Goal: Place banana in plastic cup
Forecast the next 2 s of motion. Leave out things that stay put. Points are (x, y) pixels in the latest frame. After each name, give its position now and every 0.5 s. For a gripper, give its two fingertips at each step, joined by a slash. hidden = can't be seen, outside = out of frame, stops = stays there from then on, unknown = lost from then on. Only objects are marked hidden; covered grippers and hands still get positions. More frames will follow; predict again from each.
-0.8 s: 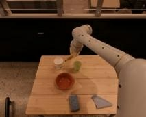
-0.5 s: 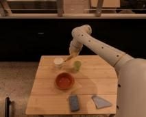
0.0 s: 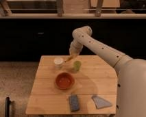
yellow banana: (70, 58) (71, 60) (72, 61) (73, 61) (74, 62)
robot's right gripper: (72, 56)/(71, 56) (72, 58)/(72, 58) (74, 60)/(73, 59) (75, 60)/(74, 59) (77, 63)/(74, 58)

